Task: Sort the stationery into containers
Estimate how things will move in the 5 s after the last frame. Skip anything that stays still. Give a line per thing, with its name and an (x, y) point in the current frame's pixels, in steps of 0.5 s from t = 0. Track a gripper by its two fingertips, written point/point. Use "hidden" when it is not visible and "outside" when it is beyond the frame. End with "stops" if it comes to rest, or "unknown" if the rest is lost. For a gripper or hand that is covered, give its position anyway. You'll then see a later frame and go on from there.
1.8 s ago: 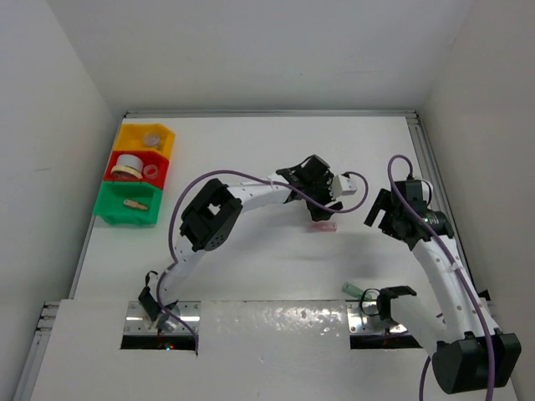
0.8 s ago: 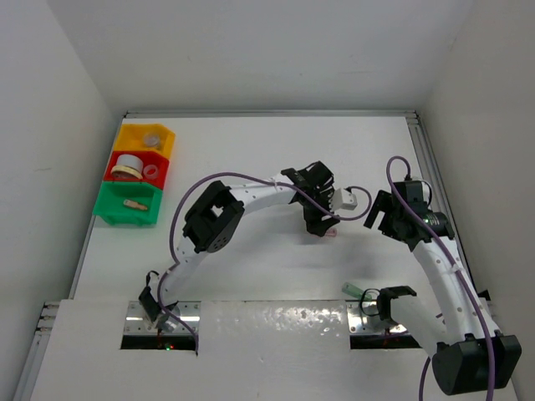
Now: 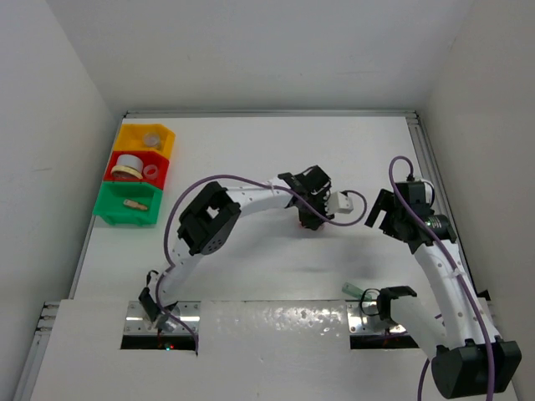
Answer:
pink highlighter: (311, 225) (177, 187) hidden (130, 197) stops
robot's left gripper: (314, 221)/(314, 226) (148, 155)/(150, 162) (121, 191)/(122, 197) (127, 185)/(128, 201) (132, 162)/(136, 182) (154, 153)/(162, 172) (179, 145)/(188, 163) (179, 143)/(190, 161) (178, 144)/(189, 161) (175, 143)/(186, 160) (185, 152)/(194, 169)
robot's right gripper: (373, 221)/(403, 233) (365, 211)/(392, 223) (354, 212)/(382, 221) (350, 229)/(379, 234) (338, 258)/(361, 268) (347, 256)/(360, 279) (343, 263)/(356, 288) (347, 281)/(362, 303) (353, 282)/(361, 293) (357, 262)/(362, 268) (315, 245)/(322, 243)

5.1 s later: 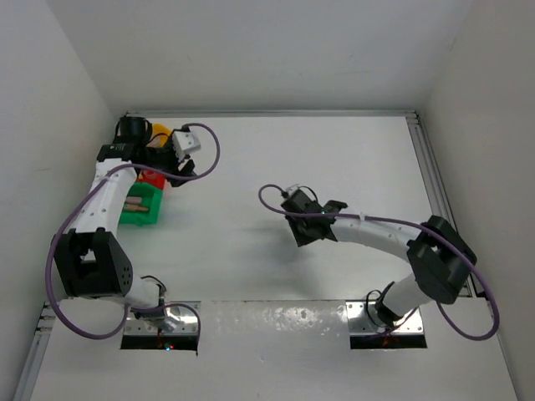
green highlighter: hidden (248, 214) (234, 206) (223, 202) (211, 198) hidden hidden hidden (138, 209) hidden hidden
robot's left gripper: (192, 158)/(199, 176) (208, 193)/(204, 215) (225, 194)/(220, 210) (224, 188)/(222, 201) (219, 193)/(219, 197) (164, 189)/(164, 194) (127, 195)/(127, 199) (125, 193)/(125, 212) (119, 141)/(128, 166) (183, 184)/(200, 201) (182, 233)/(196, 255)
robot's right gripper: (300, 239)/(306, 236) (256, 222)/(261, 218) (237, 215)/(241, 210) (233, 211)/(238, 207) (225, 204)/(232, 197) (255, 194)/(273, 185) (264, 200)/(282, 192) (263, 201)/(281, 193) (274, 195)/(296, 190) (357, 199)/(388, 208) (374, 219)/(403, 234)

